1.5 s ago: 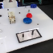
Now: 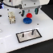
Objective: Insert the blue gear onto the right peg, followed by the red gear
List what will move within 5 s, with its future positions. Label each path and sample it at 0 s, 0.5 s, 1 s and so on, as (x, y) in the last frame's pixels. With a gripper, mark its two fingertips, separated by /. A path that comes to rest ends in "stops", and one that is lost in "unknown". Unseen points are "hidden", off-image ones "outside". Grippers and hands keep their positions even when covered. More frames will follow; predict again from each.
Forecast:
blue gear: (28, 21) (28, 21) (28, 21) (28, 21) (29, 20) (31, 18) (33, 19) (36, 21) (36, 26) (35, 28) (35, 29)
gripper: (19, 16)/(34, 15) (18, 22)/(32, 21) (18, 24)/(31, 23) (18, 24)/(31, 23) (21, 24)/(30, 23) (23, 21)/(32, 20) (25, 20)/(35, 19) (27, 22)/(38, 21) (26, 28)/(38, 27) (25, 33)/(37, 32) (25, 34)/(37, 32)

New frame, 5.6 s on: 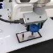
blue gear: (34, 28) (34, 29) (33, 30) (33, 30) (33, 30) (33, 31) (33, 32) (33, 34) (33, 34) (33, 34) (33, 34)
gripper: (24, 31)/(37, 30) (23, 33)/(36, 32) (24, 33)/(36, 31) (23, 33)/(35, 32) (24, 32)/(36, 31) (24, 33)/(36, 32) (23, 36)/(35, 35) (23, 39)/(35, 37) (23, 39)/(35, 37) (22, 34)/(40, 32) (24, 26)/(41, 24)

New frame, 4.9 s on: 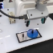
red gear: hidden (29, 16) (29, 16) (29, 16) (29, 16) (29, 16) (30, 15) (31, 14) (31, 13) (32, 12) (34, 13)
gripper: (24, 27)/(41, 25) (23, 20)/(38, 19) (21, 16)/(34, 14) (21, 15)/(33, 14) (21, 18)/(33, 17) (21, 20)/(32, 19) (21, 20)/(32, 19) (24, 19)/(30, 19) (26, 16)/(32, 15) (26, 14)/(33, 14) (27, 14)/(35, 14)

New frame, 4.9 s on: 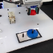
red gear: (33, 13) (36, 16) (38, 20) (38, 26) (37, 30) (36, 30) (36, 29) (35, 30) (35, 29) (35, 30) (34, 30)
gripper: (27, 14)/(34, 14) (30, 17)/(38, 16) (31, 22)/(40, 21) (31, 29)/(40, 28) (29, 34)/(38, 33) (29, 34)/(37, 33) (28, 32)/(37, 31) (27, 34)/(36, 33) (27, 33)/(36, 32) (26, 34)/(35, 33) (26, 36)/(34, 35)

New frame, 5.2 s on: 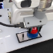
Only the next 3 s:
red gear: (34, 30) (34, 30) (34, 30) (35, 29) (34, 30) (33, 33) (33, 33)
gripper: (26, 35)/(35, 34) (25, 35)/(34, 34) (26, 35)/(34, 34) (26, 33)/(35, 32) (26, 35)/(34, 34) (25, 38)/(34, 37) (25, 38)/(34, 37)

